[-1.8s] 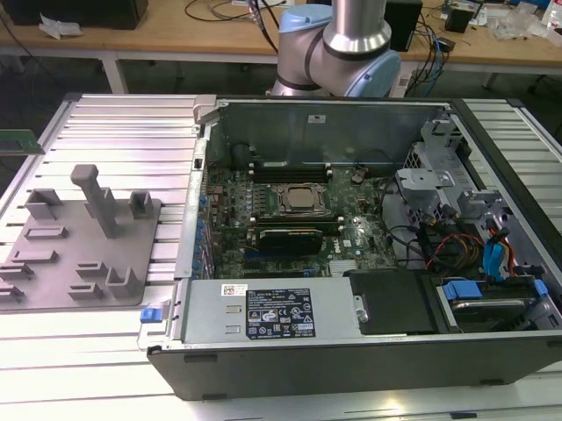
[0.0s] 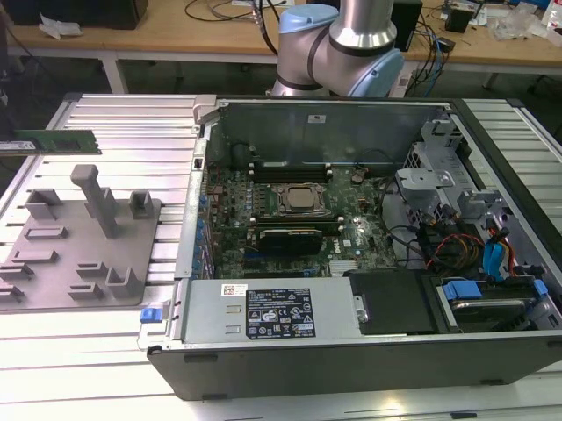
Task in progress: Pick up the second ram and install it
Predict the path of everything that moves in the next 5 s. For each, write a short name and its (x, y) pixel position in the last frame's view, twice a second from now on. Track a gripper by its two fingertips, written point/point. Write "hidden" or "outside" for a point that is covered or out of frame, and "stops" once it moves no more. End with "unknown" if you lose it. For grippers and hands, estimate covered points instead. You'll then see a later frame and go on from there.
green RAM stick: (26, 142) (49, 142) (71, 142) (95, 142) (121, 143) (147, 143) (173, 143) (200, 144) (226, 144) (251, 145) (267, 146)
gripper: (14, 154)/(14, 154) (38, 154)/(38, 154) (59, 154)/(59, 154) (86, 154)/(86, 154) (104, 153)/(104, 153) (132, 153)/(132, 153) (153, 153)/(153, 153) (176, 153)/(176, 153) (210, 153)/(210, 153) (240, 154)/(240, 154) (256, 155)/(256, 155)

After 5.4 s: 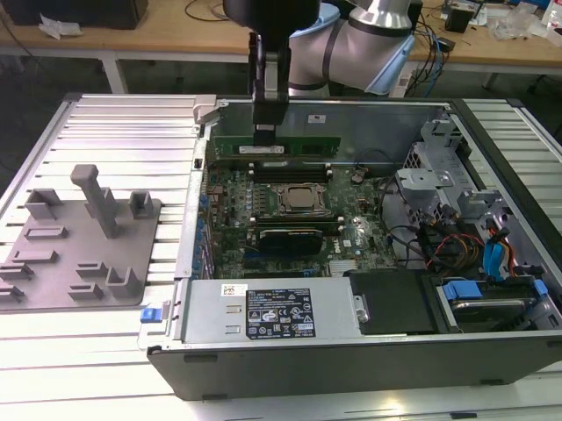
green RAM stick: (277, 147) (277, 143) (278, 143) (281, 145) (288, 149) (291, 153) (293, 157) (294, 160) (294, 164) (293, 168) (292, 172)
gripper: (263, 155)/(263, 155) (264, 150)/(264, 150) (264, 149)/(264, 149) (265, 151)/(265, 151) (273, 155)/(273, 155) (282, 162)/(282, 162) (282, 164)/(282, 164) (281, 167)/(281, 167) (281, 172)/(281, 172) (280, 174)/(280, 174) (280, 178)/(280, 178)

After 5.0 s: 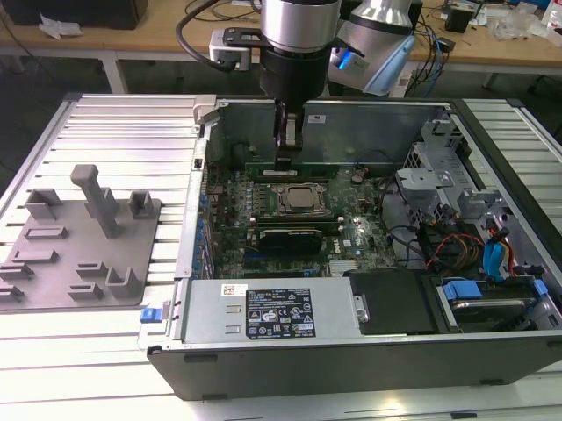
green RAM stick: (292, 172) (292, 172) (292, 172) (292, 173) (293, 178) (293, 186) (295, 193) (296, 200) (297, 206) (299, 210) (299, 212)
gripper: (280, 178)/(280, 178) (280, 178)/(280, 178) (280, 178)/(280, 178) (280, 178)/(280, 178) (279, 183)/(279, 183) (281, 193)/(281, 193) (281, 202)/(281, 202) (284, 207)/(284, 207) (286, 211)/(286, 211) (287, 217)/(287, 217) (288, 219)/(288, 219)

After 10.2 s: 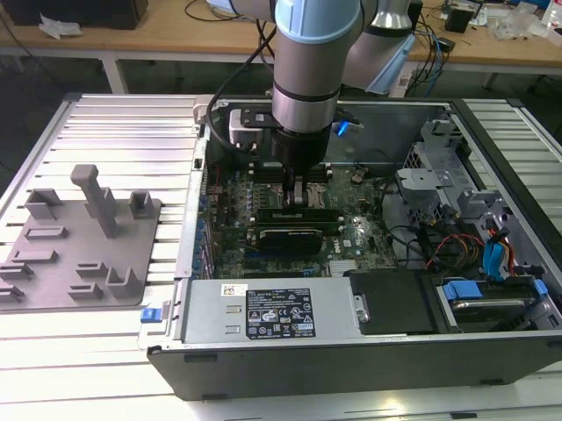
gripper: (287, 221)/(287, 221) (287, 221)/(287, 221) (287, 223)/(287, 223) (287, 224)/(287, 224) (286, 225)/(286, 225) (286, 224)/(287, 227) (287, 215)/(288, 219) (289, 203)/(289, 206) (289, 201)/(289, 205) (296, 201)/(297, 205) (297, 201)/(297, 205)

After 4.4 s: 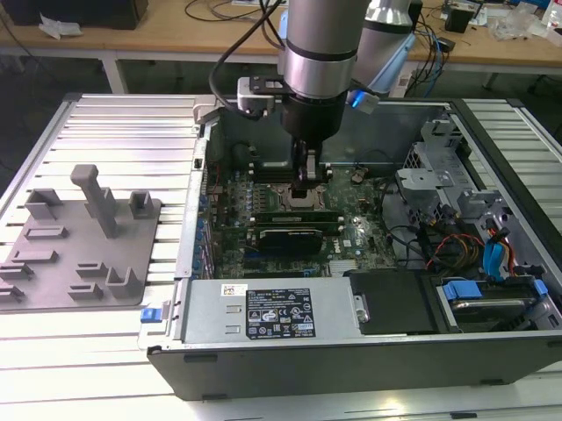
gripper: (295, 201)/(296, 205) (297, 201)/(297, 205) (297, 201)/(297, 205) (297, 201)/(298, 205) (298, 203)/(298, 203) (304, 203)/(304, 203) (317, 203)/(317, 203) (327, 203)/(327, 203) (329, 206)/(329, 206) (329, 210)/(329, 210) (329, 213)/(329, 213)

